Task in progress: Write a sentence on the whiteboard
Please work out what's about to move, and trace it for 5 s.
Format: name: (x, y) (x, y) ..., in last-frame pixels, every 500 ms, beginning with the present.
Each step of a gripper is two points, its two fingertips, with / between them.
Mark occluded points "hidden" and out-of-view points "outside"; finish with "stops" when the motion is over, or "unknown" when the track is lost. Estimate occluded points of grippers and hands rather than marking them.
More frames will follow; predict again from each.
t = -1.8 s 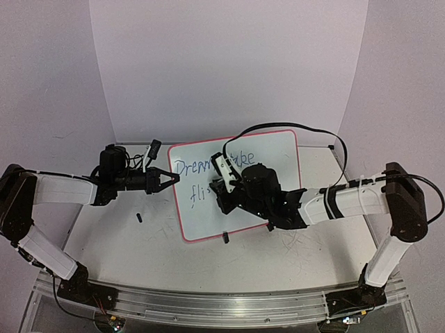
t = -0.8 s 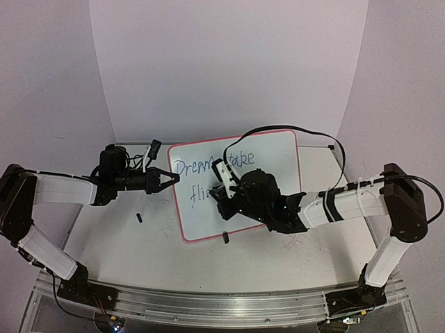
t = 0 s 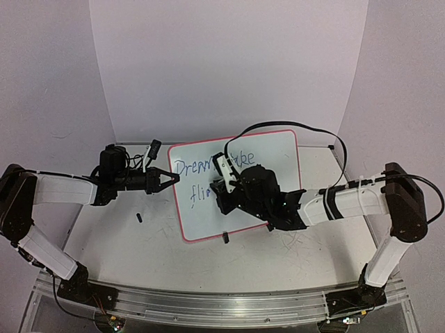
white marker pen: (216, 186) (217, 192) (219, 192) (221, 187) (220, 182) (221, 180) (220, 179) (221, 187) (222, 194) (221, 187) (225, 186)
robot's right gripper: (213, 184)/(215, 183) (213, 190)/(216, 189) (214, 201)/(216, 199) (215, 193)/(217, 191) (216, 180)/(218, 179) (217, 178)/(219, 177) (217, 177)/(219, 176) (218, 186)/(220, 185) (218, 192)/(220, 191) (218, 185)/(220, 184) (222, 185)/(224, 184)

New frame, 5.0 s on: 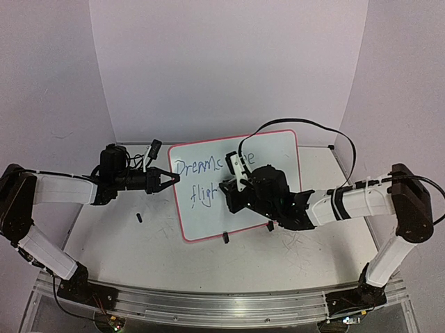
white marker pen: (225, 186) (228, 192) (227, 181) (229, 177) (229, 178) (230, 187) (235, 186) (234, 184) (232, 182) (236, 180) (239, 180)
robot's right gripper: (222, 184)/(224, 183) (223, 191)/(225, 189) (225, 176)/(227, 175) (225, 177)/(227, 176) (226, 176)/(228, 175) (227, 184)/(229, 183) (231, 189)/(233, 188) (223, 180)/(225, 179) (226, 181)/(228, 180) (240, 171)/(242, 170) (234, 180)/(236, 179)

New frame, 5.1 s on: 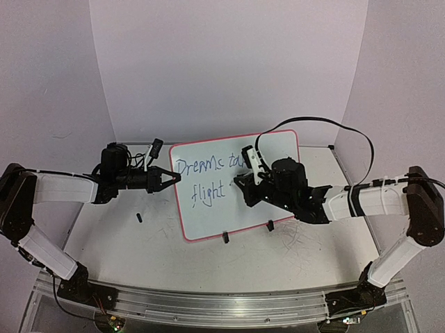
white marker pen: (240, 180) (243, 178) (243, 180) (243, 181) (243, 183) (245, 185) (246, 187) (252, 177) (250, 180) (248, 182) (250, 187)
robot's right gripper: (235, 179)/(238, 178) (238, 177)/(241, 176) (239, 184)/(241, 183) (239, 187)/(241, 186) (240, 181)/(242, 180) (241, 180)/(244, 179) (242, 186)/(245, 185) (247, 176)/(249, 175) (246, 179)/(248, 178) (245, 180)/(247, 179) (247, 185)/(249, 184)

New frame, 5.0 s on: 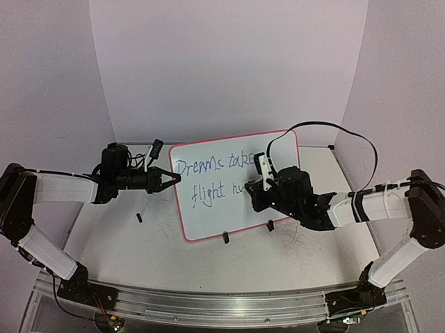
white marker pen: (250, 187) (254, 182) (250, 182) (250, 182) (253, 180) (257, 179) (260, 177) (258, 178) (256, 179) (257, 184) (258, 183)
robot's right gripper: (247, 185)/(249, 184) (250, 181)/(253, 180) (245, 181)/(247, 181) (246, 180)/(248, 179) (250, 179)/(252, 178) (250, 181)/(253, 180) (257, 176)/(259, 175) (254, 177)/(257, 176) (253, 177)/(255, 176) (254, 183)/(256, 183) (254, 182)/(257, 181)

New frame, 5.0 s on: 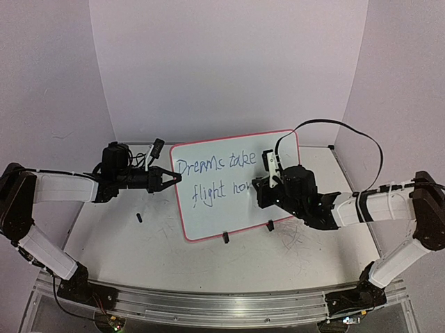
white marker pen: (258, 182) (259, 176) (260, 182) (261, 179) (263, 178) (263, 183) (265, 182) (272, 174) (291, 165) stops
robot's left gripper: (180, 178)/(181, 178) (180, 178)/(181, 178) (180, 178)/(181, 178) (180, 178)/(181, 178) (180, 178)/(181, 178) (180, 178)/(181, 178) (180, 178)/(181, 178) (180, 178)/(181, 178) (170, 173)/(177, 176) (126, 186)/(142, 179) (127, 210)/(144, 205)
robot's right gripper: (254, 181)/(257, 181) (255, 174)/(258, 174) (258, 184)/(260, 183) (259, 173)/(261, 173) (262, 176)/(264, 176) (260, 182)/(262, 181) (260, 183)/(263, 183) (270, 165)/(272, 165) (287, 163)/(289, 162) (285, 164)/(288, 163) (284, 170)/(286, 169)

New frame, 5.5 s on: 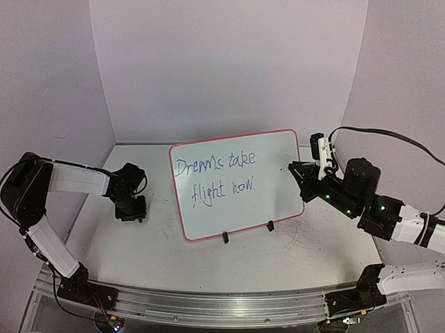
white marker pen: (296, 166) (305, 161) (291, 158) (264, 158) (253, 151) (247, 151) (247, 150) (246, 151) (244, 153) stops
blue marker cap: (139, 218) (132, 178) (150, 146) (202, 166) (205, 158) stops
robot's left gripper: (134, 218)/(144, 217) (134, 204)/(137, 203) (149, 131)/(151, 130) (205, 156)/(206, 157) (204, 148)/(204, 149) stops
robot's right gripper: (291, 165)/(293, 164) (305, 157)/(308, 156) (278, 157)/(280, 156) (255, 156)/(255, 155) (237, 153)/(237, 153) (238, 149)/(238, 148) (237, 149)/(237, 149) (237, 148)/(237, 148) (233, 153)/(233, 153) (240, 150)/(240, 150) (235, 153)/(235, 152)

